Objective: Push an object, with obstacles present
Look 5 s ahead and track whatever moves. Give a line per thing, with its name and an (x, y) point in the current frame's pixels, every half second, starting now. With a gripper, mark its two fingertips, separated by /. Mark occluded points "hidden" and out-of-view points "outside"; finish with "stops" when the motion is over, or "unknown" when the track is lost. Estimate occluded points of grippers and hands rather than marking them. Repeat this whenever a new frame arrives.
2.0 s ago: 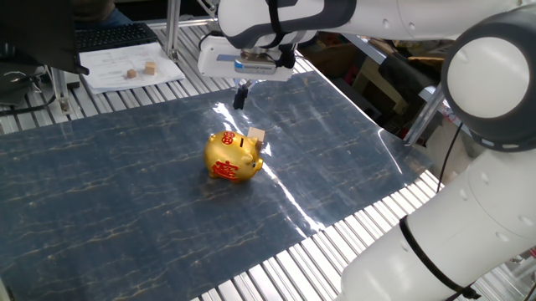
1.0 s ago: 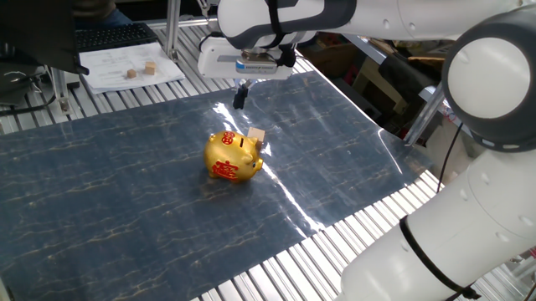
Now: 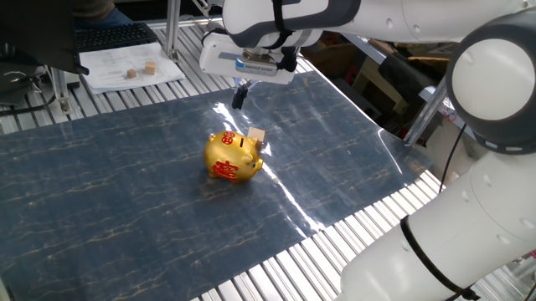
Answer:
gripper: (237, 108)/(237, 108) (237, 108)/(237, 108) (237, 109)/(237, 109) (239, 104)/(239, 104) (250, 101)/(250, 101) (256, 102)/(256, 102) (257, 107)/(257, 107) (258, 111)/(258, 111) (258, 112)/(258, 112) (258, 112)/(258, 112) (264, 117)/(264, 117)

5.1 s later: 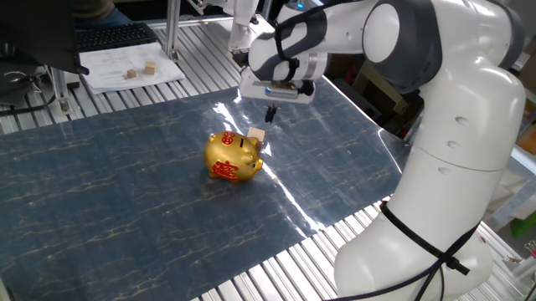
gripper: (266, 120)/(266, 120) (269, 130)/(269, 130) (268, 135)/(268, 135) (268, 140)/(268, 140) (266, 137)/(266, 137) (260, 133)/(260, 133) (262, 130)/(262, 130) stops

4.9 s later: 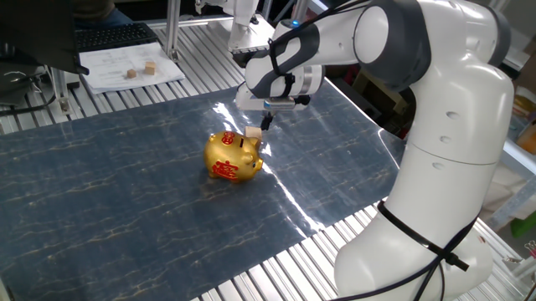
wooden cube: (253, 138) (253, 138) (253, 138) (253, 138) (254, 137) (253, 137) (252, 137) (249, 137) (245, 137) (242, 137) (231, 136)
gripper: (264, 130)/(264, 130) (264, 130)/(264, 130) (265, 131)/(265, 131) (264, 133)/(264, 133) (265, 132)/(265, 132) (265, 133)/(265, 133) (266, 134)/(266, 134) (266, 135)/(266, 135) (264, 136)/(264, 136) (252, 138)/(252, 138) (242, 136)/(242, 136)

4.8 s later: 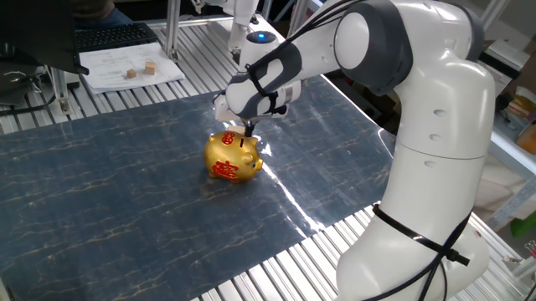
wooden cube: (236, 137) (224, 135) (210, 135) (199, 135) (200, 135) (200, 135) (200, 135) (200, 135) (195, 137) (186, 140) (181, 144)
gripper: (247, 138)/(247, 138) (235, 136)/(235, 136) (220, 136)/(220, 136) (210, 134)/(210, 134) (211, 132)/(211, 132) (217, 126)/(217, 126) (220, 125)/(220, 125) (219, 126)/(219, 126) (213, 128)/(213, 128) (203, 134)/(203, 134) (196, 138)/(196, 138)

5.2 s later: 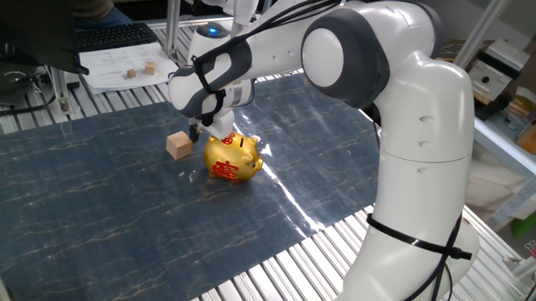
wooden cube: (179, 145) (179, 145) (179, 145) (179, 145) (179, 145) (178, 146) (177, 146) (175, 146) (171, 147) (169, 148) (164, 150)
gripper: (194, 141)/(194, 141) (192, 132)/(192, 132) (192, 131)/(192, 131) (191, 134)/(191, 134) (191, 133)/(191, 133) (192, 133)/(192, 133) (191, 132)/(191, 132) (184, 134)/(184, 134) (181, 135)/(181, 135) (178, 136)/(178, 136) (164, 141)/(164, 141)

